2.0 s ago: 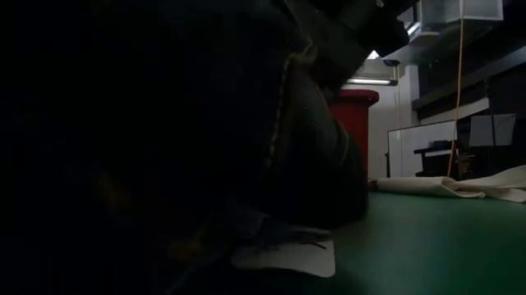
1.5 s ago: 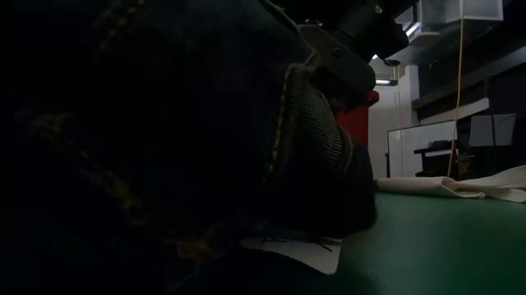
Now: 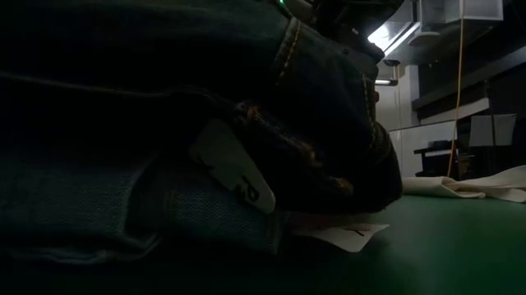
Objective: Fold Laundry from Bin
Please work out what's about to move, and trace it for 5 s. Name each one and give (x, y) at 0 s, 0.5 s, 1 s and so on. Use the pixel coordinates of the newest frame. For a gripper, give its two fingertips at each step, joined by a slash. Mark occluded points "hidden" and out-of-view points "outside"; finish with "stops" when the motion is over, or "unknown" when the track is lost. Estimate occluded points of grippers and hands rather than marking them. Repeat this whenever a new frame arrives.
dark blue jeans: (201, 98) (204, 99) (208, 100) (210, 100) (210, 100) (211, 103) stops
light blue jeans: (131, 205) (137, 203) (144, 202) stops
gripper: (288, 139)/(288, 111) (305, 139)/(302, 105) (325, 139)/(319, 98) (340, 116)/(332, 78) outside outside outside outside outside outside outside

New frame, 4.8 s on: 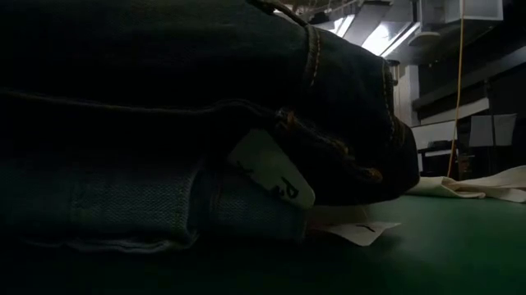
dark blue jeans: (214, 102) (214, 102) (214, 102) (214, 102) (214, 102) (214, 102) (214, 102) (217, 101) (220, 101) (219, 111) (222, 115)
khaki trousers: hidden hidden hidden hidden hidden hidden hidden hidden (209, 7) (291, 18) (304, 23)

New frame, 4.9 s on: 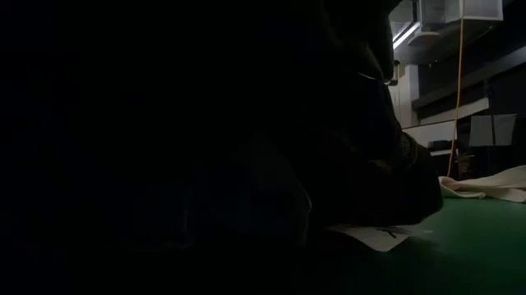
khaki trousers: (304, 25) (304, 18) (304, 12) (304, 8) (304, 8) (304, 8) (310, 14) (316, 20) (327, 28) (337, 35) (345, 43)

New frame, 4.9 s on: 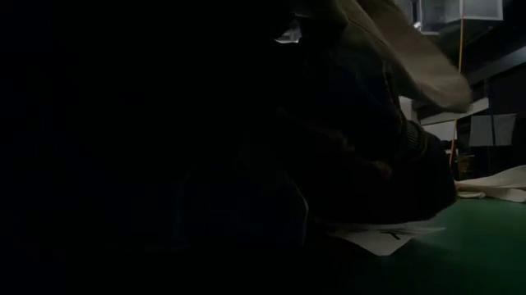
khaki trousers: (345, 41) (345, 53) (345, 66) (345, 78) (345, 78) (345, 78) (345, 78) (371, 91) (386, 100) (386, 104) (386, 108)
gripper: outside outside outside (349, 66)/(333, 53) (353, 74)/(337, 61) (358, 82)/(341, 70) (362, 90)/(345, 78) (380, 93)/(363, 80) (389, 96)/(373, 80) (387, 102)/(370, 74) (384, 107)/(367, 69)

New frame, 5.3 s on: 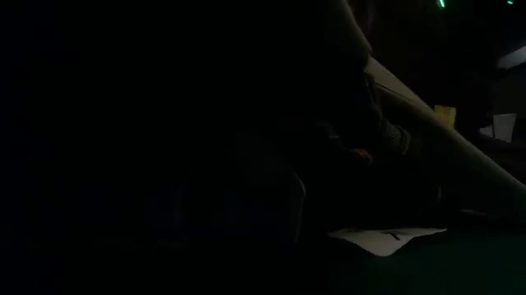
gripper: (382, 111)/(366, 66) (382, 102)/(366, 61) (382, 94)/(366, 57) outside outside outside outside outside outside outside outside

